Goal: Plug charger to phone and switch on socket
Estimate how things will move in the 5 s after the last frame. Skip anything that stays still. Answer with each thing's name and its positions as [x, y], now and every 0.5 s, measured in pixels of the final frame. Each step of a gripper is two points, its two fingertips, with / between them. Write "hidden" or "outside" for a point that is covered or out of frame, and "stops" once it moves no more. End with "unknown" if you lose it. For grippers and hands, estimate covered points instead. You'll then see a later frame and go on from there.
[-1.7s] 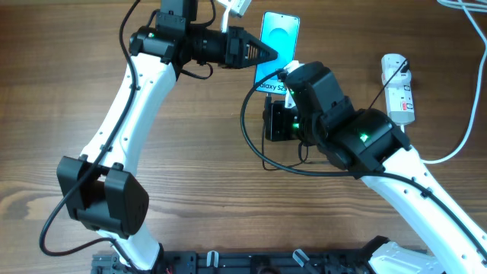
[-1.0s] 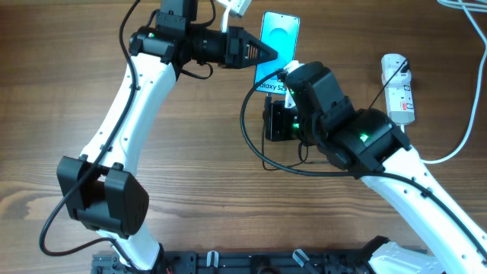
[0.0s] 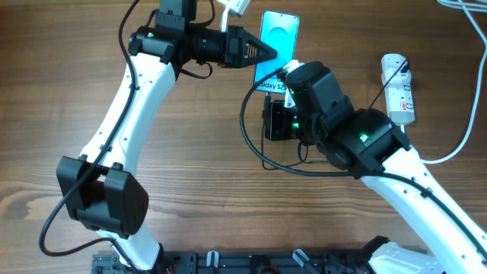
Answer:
blue Galaxy smartphone: [276, 52] [276, 51] [275, 50] [272, 48] [269, 46] [270, 46] [271, 50] [265, 62] [249, 84] [243, 99] [244, 102]
black charger cable plug: [268, 99] [268, 98] [268, 97] [266, 95] [264, 92] [264, 92] [265, 95] [260, 104] [248, 121] [243, 131] [243, 133]
robot's left gripper: [275, 55]/[275, 55] [275, 55]/[275, 55] [274, 55]/[274, 55] [271, 51]/[271, 51] [269, 49]/[269, 49] [268, 49]/[268, 49] [275, 56]/[275, 56] [262, 61]/[263, 61] [243, 85]/[243, 85] [244, 102]/[244, 102] [244, 100]/[245, 100]
robot's right gripper: [266, 113]/[266, 113] [268, 112]/[268, 112] [267, 111]/[268, 111] [265, 105]/[265, 105] [263, 102]/[264, 102] [263, 100]/[265, 99] [263, 75]/[288, 74] [277, 106]/[322, 104] [286, 124]/[331, 125] [286, 133]/[330, 135] [285, 138]/[328, 141]

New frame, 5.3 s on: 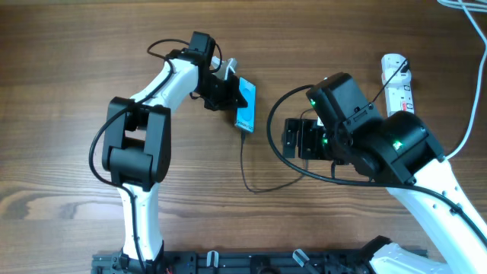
robot's left gripper: [246, 106]/[247, 106] [244, 109]/[249, 108] [236, 114]/[247, 111] [227, 117]/[242, 114] [194, 100]/[227, 91] [173, 101]/[217, 98] [165, 154]/[208, 150] stops
robot's right gripper: [284, 138]/[328, 140] [284, 138]/[328, 140] [286, 141]/[330, 143] [286, 142]/[330, 144] [286, 142]/[330, 144] [290, 133]/[335, 136] [347, 98]/[390, 113] [432, 73]/[470, 100] [437, 80]/[468, 107] [424, 90]/[454, 114] [420, 87]/[450, 109]

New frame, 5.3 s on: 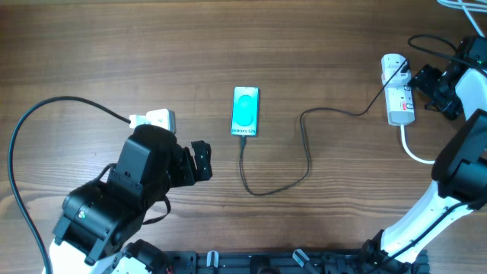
robot's right gripper: [416, 86]/[444, 108] [410, 85]/[437, 107] [409, 86]/[436, 107] [409, 86]/[436, 107] [408, 87]/[434, 109] [407, 90]/[432, 112] [420, 82]/[448, 107] [427, 69]/[461, 97] [386, 113]/[428, 128] [376, 154]/[413, 173] [376, 155]/[413, 174]

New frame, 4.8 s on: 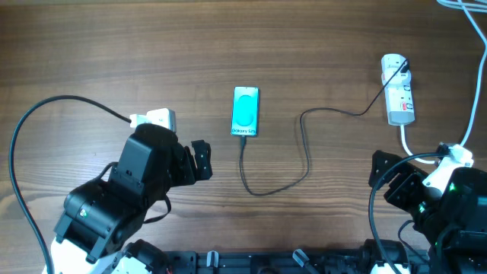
robot's left gripper: [166, 154]/[209, 148] [166, 154]/[209, 148] [166, 154]/[209, 148] [165, 154]/[209, 148] [165, 154]/[209, 148] [166, 154]/[209, 148] [166, 154]/[209, 148] [166, 154]/[209, 148] [166, 154]/[209, 148] [170, 157]/[213, 153] [185, 134]/[220, 144]
robot's right gripper: [376, 154]/[413, 173] [372, 141]/[411, 153] [339, 148]/[377, 138] [337, 145]/[379, 133] [341, 143]/[382, 134] [347, 142]/[389, 138] stops

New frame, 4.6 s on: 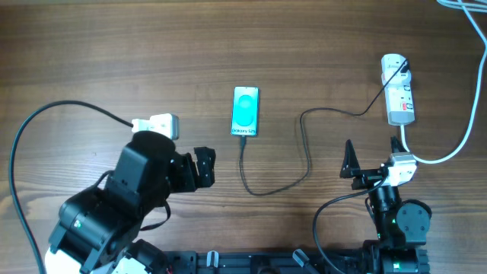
robot's left gripper: [171, 156]/[213, 153] [184, 134]/[217, 147] [172, 148]/[204, 160] [162, 141]/[197, 157] [157, 137]/[194, 155] [148, 134]/[187, 149] [144, 137]/[186, 149] [124, 146]/[165, 145] [120, 147]/[161, 144] [112, 150]/[153, 143] [114, 149]/[156, 144]

